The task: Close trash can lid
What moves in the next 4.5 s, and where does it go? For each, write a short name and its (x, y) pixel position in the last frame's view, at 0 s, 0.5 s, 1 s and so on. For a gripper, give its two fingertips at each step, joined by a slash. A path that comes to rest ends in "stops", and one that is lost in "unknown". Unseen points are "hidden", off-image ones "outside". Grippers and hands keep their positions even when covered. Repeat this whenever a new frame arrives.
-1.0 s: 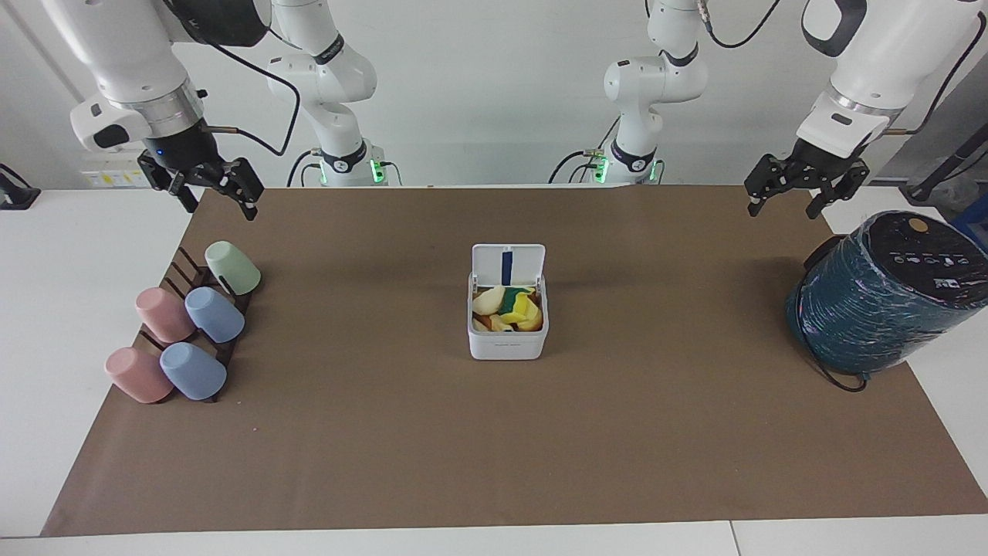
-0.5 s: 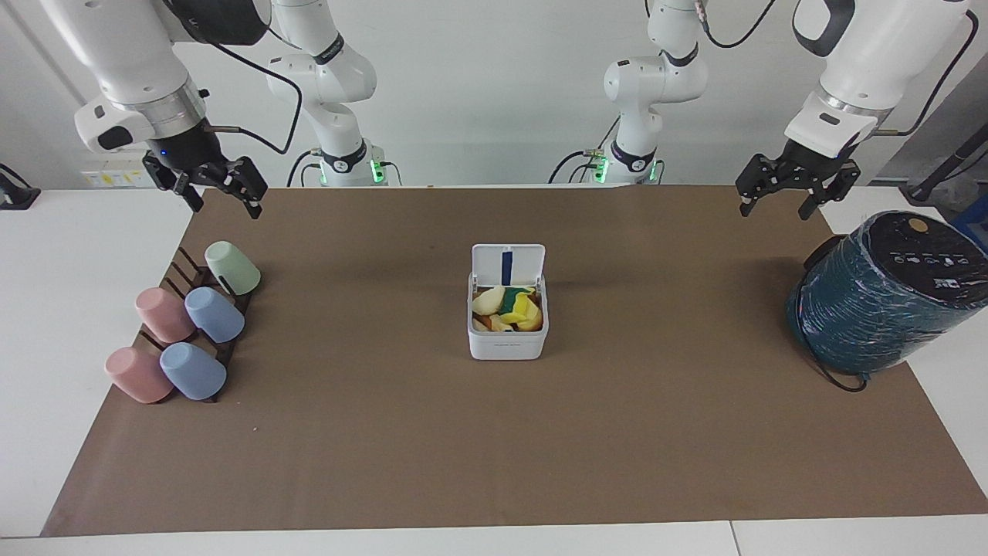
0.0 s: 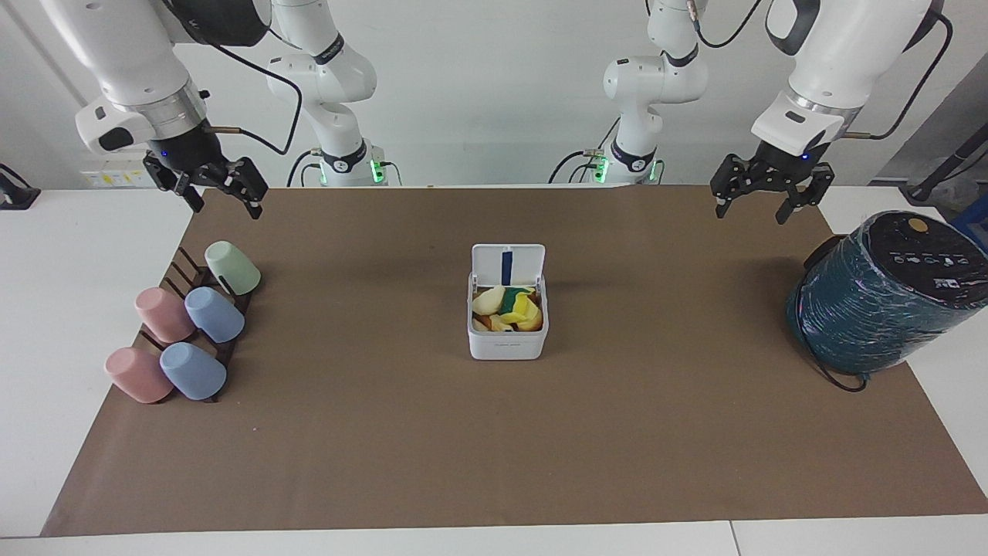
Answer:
white trash can lid: (508, 266) (508, 266) (508, 266) (508, 266) (508, 280) (508, 299) stops
right gripper: (719, 218)/(780, 222) (629, 225)/(686, 235) (549, 223)/(593, 229) (519, 236)/(526, 238) (513, 274)/(520, 276) (507, 302)/(513, 304) (510, 301)/(518, 303) (550, 276)/(567, 276) (637, 259)/(682, 260) (718, 226)/(778, 229)

